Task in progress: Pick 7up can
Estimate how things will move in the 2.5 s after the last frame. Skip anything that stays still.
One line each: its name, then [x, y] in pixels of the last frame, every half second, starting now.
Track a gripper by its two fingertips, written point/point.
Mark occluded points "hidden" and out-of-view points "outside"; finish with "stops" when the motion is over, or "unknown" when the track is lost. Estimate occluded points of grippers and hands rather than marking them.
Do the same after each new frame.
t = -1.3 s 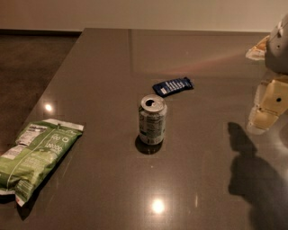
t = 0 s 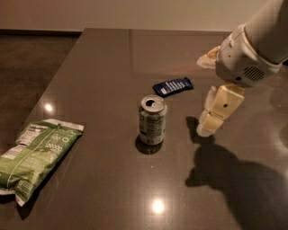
silver and green 7up can: [152, 119] [152, 119] [152, 119] [152, 119] [155, 112] [157, 105]
robot gripper: [202, 133]/[198, 62] [181, 137]/[178, 70] [161, 141]/[157, 77] [152, 131]/[151, 87] [152, 118]/[151, 87] [154, 109]/[153, 83]

